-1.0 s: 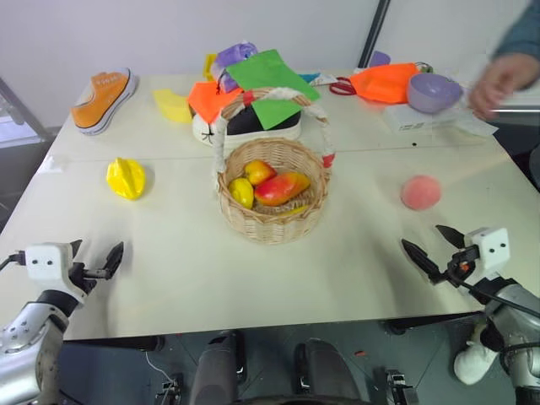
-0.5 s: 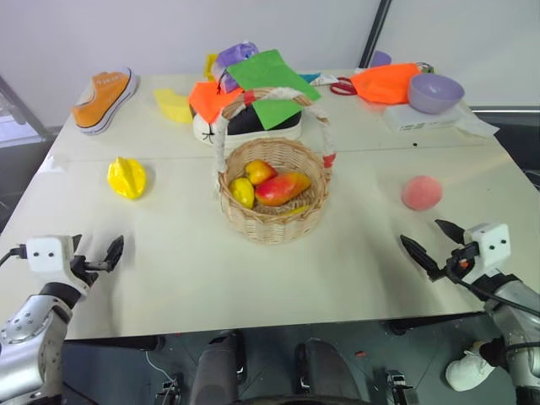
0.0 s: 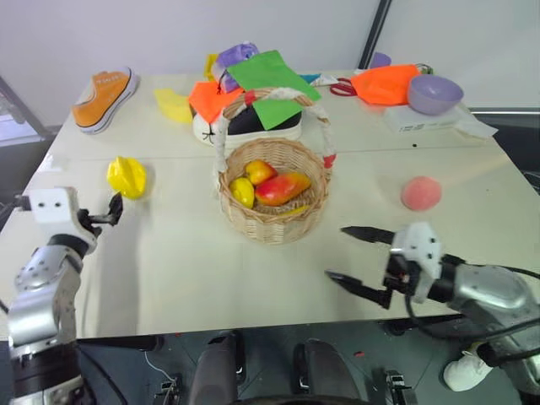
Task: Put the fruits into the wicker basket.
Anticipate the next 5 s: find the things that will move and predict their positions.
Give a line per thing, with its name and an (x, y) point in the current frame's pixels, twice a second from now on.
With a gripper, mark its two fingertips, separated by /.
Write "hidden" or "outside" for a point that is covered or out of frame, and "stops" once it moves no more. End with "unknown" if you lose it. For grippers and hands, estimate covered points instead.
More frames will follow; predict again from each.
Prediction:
yellow starfruit: (127, 178) (127, 178) (130, 168) (131, 143) (181, 159) (231, 175) (262, 185) (261, 183) (260, 182) (261, 183) (262, 188)
pink peach: (421, 192) (421, 192) (421, 192) (421, 193) (422, 193) (424, 194) (415, 194) (360, 184) (305, 174) (293, 186) (303, 191)
left gripper: (74, 194)/(119, 192) (110, 165)/(150, 165) (117, 161)/(134, 160) (116, 134)/(131, 137) (186, 151)/(200, 167) (255, 167)/(270, 196) (294, 190)/(309, 226) (255, 187)/(272, 217) (215, 184)/(235, 209) (210, 185)/(231, 209) (232, 193)/(251, 218)
right gripper: (325, 272)/(340, 230) (294, 256)/(308, 204) (294, 250)/(310, 200) (311, 230)/(328, 184) (349, 215)/(372, 183) (388, 200)/(417, 182) (400, 188)/(432, 178) (341, 183)/(371, 163) (283, 178)/(310, 149) (274, 169)/(299, 141) (312, 156)/(337, 142)

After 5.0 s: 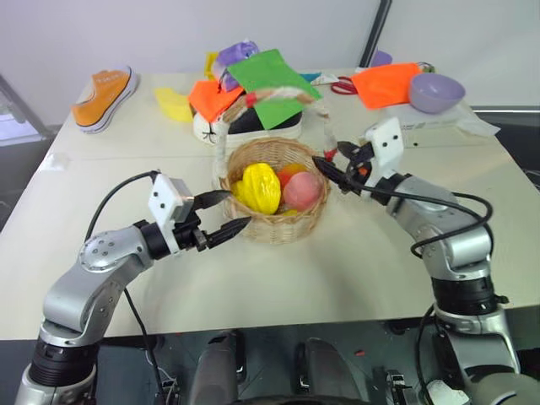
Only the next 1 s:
yellow starfruit: (262, 188) (335, 146) (391, 142)
pink peach: (303, 191) (367, 165) (424, 164)
wicker fruit basket: (274, 179) (354, 140) (408, 143)
left gripper: (232, 193)/(251, 218) (236, 195)/(256, 220) (244, 197)/(262, 221)
right gripper: (312, 156)/(337, 142) (403, 129)/(413, 126) (451, 141)/(466, 138)

